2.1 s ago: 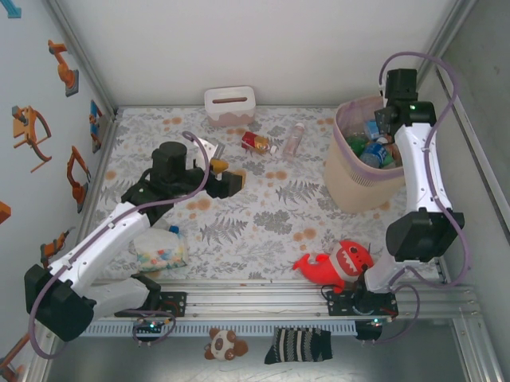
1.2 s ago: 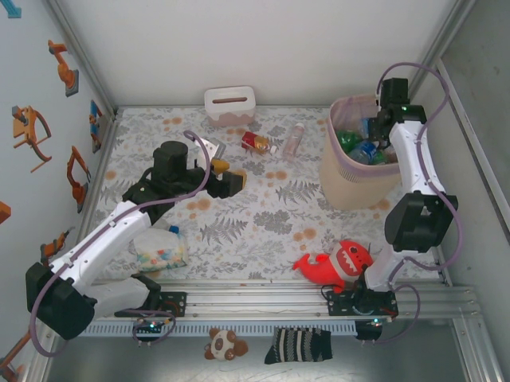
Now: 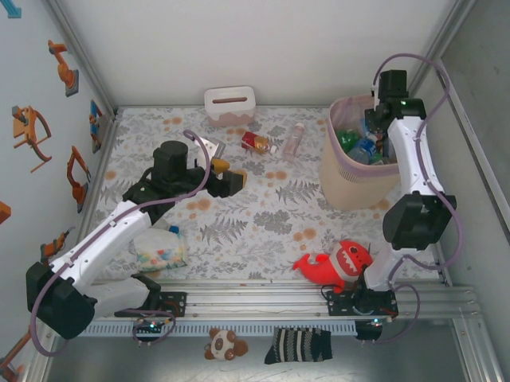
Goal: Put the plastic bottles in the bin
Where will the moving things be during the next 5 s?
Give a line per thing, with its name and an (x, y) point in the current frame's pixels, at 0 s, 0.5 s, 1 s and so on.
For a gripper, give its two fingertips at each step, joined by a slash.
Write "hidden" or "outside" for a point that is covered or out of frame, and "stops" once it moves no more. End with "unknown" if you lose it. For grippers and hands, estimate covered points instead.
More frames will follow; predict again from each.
clear plastic bottle with pale label: (293, 141) (293, 141) (293, 141) (293, 141) (293, 141) (293, 141) hidden hidden hidden (293, 99) (314, 92)
robot's left gripper: (230, 165)/(245, 177) (230, 165)/(245, 177) (225, 166)/(242, 176) (221, 170)/(239, 177) (219, 175)/(237, 181) (218, 179)/(236, 184) (220, 176)/(238, 181) stops
robot's right gripper: (376, 123)/(386, 122) (375, 124)/(385, 124) (346, 104)/(358, 102) (299, 106)/(313, 104) (279, 122)/(294, 121) (284, 129)/(299, 130) (286, 134)/(300, 136) (286, 138)/(297, 140) (284, 129)/(294, 131) (285, 100)/(297, 101) (307, 88)/(320, 88)

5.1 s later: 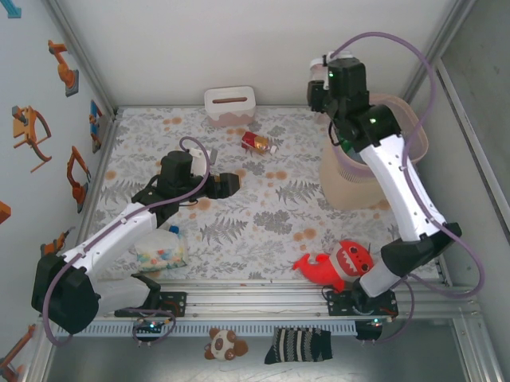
clear plastic bottle with pale label: (320, 90) (333, 109) (346, 127) (346, 134) stops
robot's left gripper: (223, 178)/(240, 181) (223, 177)/(240, 180) (224, 178)/(241, 180) (224, 178)/(241, 180) (224, 179)/(241, 180) (225, 179)/(242, 180) (226, 180)/(242, 181) (226, 181)/(242, 182) (218, 179)/(235, 180) (208, 182)/(226, 184) (206, 185)/(224, 186)
robot's right gripper: (315, 87)/(329, 87) (358, 103)/(372, 106) (347, 121)/(358, 124) (343, 129)/(353, 133) (348, 126)/(364, 134) (353, 127)/(358, 129) (352, 130)/(356, 132) (333, 114)/(339, 116) (281, 121)/(292, 116) (258, 148)/(268, 136) (255, 155)/(269, 137)

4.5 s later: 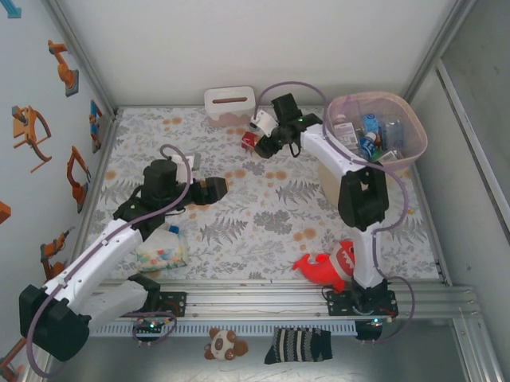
amber bottle with red label: (258, 143) (257, 144) (257, 145) (260, 133) (265, 118) (269, 103) (322, 89) (362, 101) (374, 114) (376, 124) (377, 131)
robot's left gripper: (208, 182)/(226, 184) (206, 185)/(224, 186) (208, 188)/(227, 188) (210, 188)/(228, 189) (210, 188)/(227, 188) (211, 188)/(228, 188) (216, 185)/(233, 185) (222, 183)/(238, 183) (222, 182)/(238, 182) (222, 180)/(238, 180) (205, 174)/(224, 175)
robot's right gripper: (258, 149)/(268, 136) (255, 155)/(269, 137) (255, 156)/(265, 142) (255, 157)/(261, 148) (254, 146)/(262, 136) (263, 120)/(275, 111) (312, 104)/(327, 97) (350, 118)/(367, 116) (361, 132)/(378, 131) (360, 135)/(382, 133) (371, 135)/(398, 133)

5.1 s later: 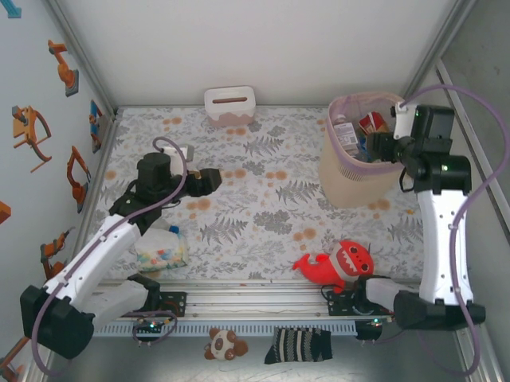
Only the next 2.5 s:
clear plastic bottle with pale label: (345, 135) (345, 135) (345, 135) (344, 126) (344, 117) (343, 112)
amber bottle with red label: (378, 132) (379, 133) (379, 133) (377, 125) (376, 117) (375, 112)
beige bin with pink rim: (370, 148) (370, 148) (370, 148) (369, 140) (369, 133) (368, 128)
bottle with blue label: (366, 148) (366, 148) (366, 148) (364, 139) (363, 130) (362, 125)
silvery transparent bottle: hidden (396, 134) (396, 134) (395, 126) (394, 118) (394, 114)
robot's left gripper: (200, 172)/(220, 174) (165, 179)/(194, 180) (132, 199)/(163, 193) (128, 197)/(158, 194) (137, 187)/(165, 185) (147, 178)/(174, 179)
robot's right gripper: (374, 140)/(401, 139) (372, 185)/(400, 189) (355, 198)/(384, 206) (352, 186)/(379, 192) (348, 179)/(373, 183) (344, 178)/(371, 181)

